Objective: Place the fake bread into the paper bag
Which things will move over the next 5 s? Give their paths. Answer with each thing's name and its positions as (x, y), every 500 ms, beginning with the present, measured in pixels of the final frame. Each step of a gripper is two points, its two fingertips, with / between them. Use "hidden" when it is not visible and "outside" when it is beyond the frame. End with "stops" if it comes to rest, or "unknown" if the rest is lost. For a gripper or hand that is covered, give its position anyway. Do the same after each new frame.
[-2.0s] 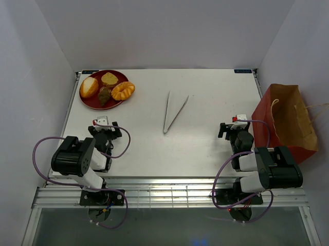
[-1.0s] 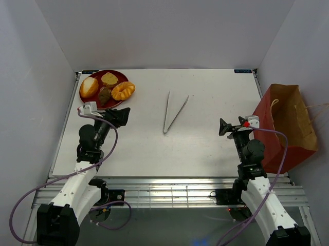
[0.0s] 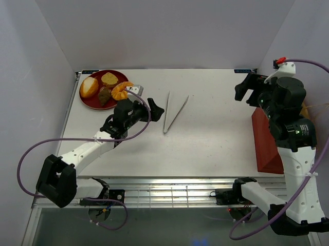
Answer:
metal tongs: (172, 112) (172, 112) (172, 112) (172, 112) (172, 112) (172, 112) (172, 112) (172, 112) (168, 114) (157, 120) (144, 127)
red paper bag: (283, 128) (283, 128) (283, 128) (283, 128) (283, 128) (283, 128) (279, 129) (273, 128) (258, 126) (233, 122) (210, 110)
robot's left gripper: (150, 108)/(163, 110) (149, 111)/(163, 112) (150, 112)/(163, 113) (151, 114)/(164, 115) (150, 117)/(164, 118) (149, 118)/(163, 119) (161, 115)/(175, 118) (163, 114)/(177, 118) (165, 115)/(173, 117) (147, 123)/(154, 123) (139, 132)/(145, 131)
robot's right gripper: (237, 86)/(258, 90) (253, 95)/(276, 101) (251, 101)/(275, 106) (261, 89)/(287, 96) (253, 103)/(274, 108) (256, 105)/(263, 107) (253, 103)/(254, 103) (246, 99)/(246, 99) (239, 93)/(240, 93) (215, 83)/(216, 83) (186, 83)/(187, 82)

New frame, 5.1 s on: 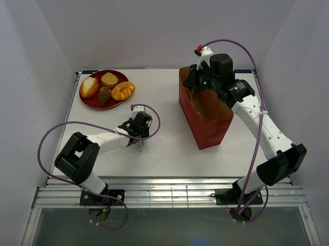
metal tongs: (141, 128) (140, 126) (135, 119) (122, 108) (112, 104) (120, 110) (126, 111) (127, 109) (127, 109) (125, 108) (122, 109)
robot's left gripper: (138, 132)/(145, 131) (138, 132)/(144, 131) (135, 123)/(142, 122) (116, 107)/(124, 105) (108, 106)/(115, 102) (121, 118)/(124, 113) (126, 118)/(127, 112) (128, 116)/(127, 109) (129, 116)/(127, 109) (127, 114)/(125, 107) (125, 114)/(122, 108)
robot's right gripper: (184, 83)/(185, 83) (183, 86)/(196, 81) (195, 84)/(214, 78) (203, 91)/(223, 85) (208, 94)/(228, 89) (209, 95)/(230, 90) stops

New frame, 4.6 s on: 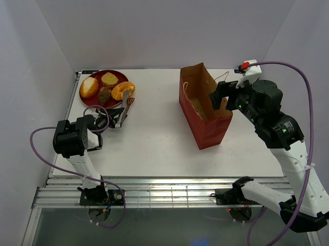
metal tongs: (124, 109) (122, 109) (122, 109) (120, 102) (117, 94) (122, 82) (140, 95) (157, 108) (163, 113) (166, 117) (169, 119)
orange ring-shaped bread: (123, 91) (123, 91) (123, 91) (120, 81) (117, 71) (131, 46) (164, 57) (188, 72) (192, 79) (194, 84) (196, 88)
robot's left gripper: (126, 115)/(124, 108) (124, 113)/(122, 109) (124, 113)/(122, 108) (124, 110)/(122, 106) (120, 101)/(120, 97) (119, 84)/(121, 82) (139, 103)/(141, 103) (153, 112)/(155, 113) (160, 117)/(163, 117) (163, 121)/(166, 121) (166, 123)/(169, 124)
robot's right gripper: (211, 94)/(232, 90) (210, 94)/(231, 90) (210, 94)/(231, 90) (210, 94)/(231, 90) (211, 94)/(232, 90) (215, 89)/(237, 86) (221, 88)/(243, 87) (227, 85)/(250, 86) (219, 79)/(239, 80) (216, 76)/(231, 78) (217, 76)/(229, 77)

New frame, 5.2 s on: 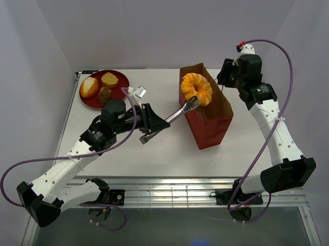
metal tongs: (170, 119) (171, 119) (171, 118) (157, 109) (135, 100) (108, 94) (101, 98) (96, 98) (97, 99) (99, 100) (101, 98)
orange ring-shaped bread: (196, 90) (197, 89) (195, 110) stops
robot's left gripper: (167, 124)/(170, 124) (167, 123)/(172, 124) (167, 122)/(172, 123) (151, 107)/(156, 108) (128, 103)/(137, 102) (102, 100)/(110, 97) (99, 105)/(107, 102) (95, 108)/(103, 105) (94, 106)/(104, 104) (97, 108)/(106, 106) (98, 105)/(107, 103)
robot's right gripper: (219, 76)/(228, 77) (218, 76)/(226, 76) (218, 76)/(226, 76) (212, 77)/(230, 79) (214, 85)/(232, 84) (211, 97)/(228, 95) (209, 103)/(224, 99) (200, 108)/(214, 103) (197, 108)/(212, 104) stops

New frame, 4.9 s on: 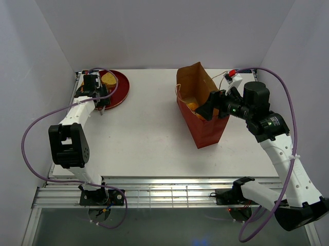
metal tongs: (101, 97) (102, 99) (102, 98) (105, 86) (112, 71) (145, 78) (166, 87) (170, 88) (170, 87) (169, 86) (166, 81)
brown croissant: (105, 95) (105, 95) (106, 94) (114, 79) (126, 57) (172, 63) (195, 76) (195, 78) (193, 80) (194, 88) (203, 110)
robot's left gripper: (98, 105)/(107, 103) (99, 106)/(108, 104) (100, 106)/(106, 104) (99, 92)/(105, 90) (108, 75)/(114, 73) (142, 81)/(146, 81) (162, 94)/(165, 93) (166, 93)/(170, 92) (166, 91)/(170, 90) stops
robot's right gripper: (196, 109)/(210, 104) (196, 109)/(210, 104) (196, 109)/(210, 104) (196, 109)/(210, 104) (197, 106)/(212, 101) (204, 97)/(222, 95) (213, 92)/(233, 93) (213, 93)/(233, 93) (213, 93)/(232, 93) (212, 92)/(231, 93) (210, 93)/(229, 93)

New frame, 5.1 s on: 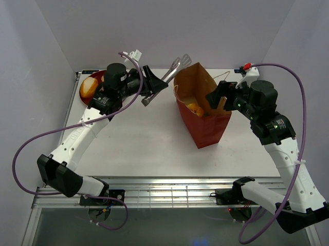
metal tongs: (165, 80) (129, 73) (117, 86) (105, 94) (105, 98) (105, 100) (104, 101) (103, 98) (103, 96) (104, 94) (105, 93)
robot's left gripper: (161, 85)/(167, 84) (126, 79)/(134, 78) (111, 88)/(120, 85) (99, 104)/(102, 99) (107, 104)/(107, 97) (107, 105)/(106, 98) (107, 108)/(106, 101) (106, 104)/(104, 97) (105, 101)/(103, 94) (106, 98)/(105, 93) (107, 96)/(106, 93)
robot's right gripper: (207, 95)/(225, 94) (191, 115)/(205, 111) (193, 117)/(207, 113) (195, 115)/(211, 110) stops

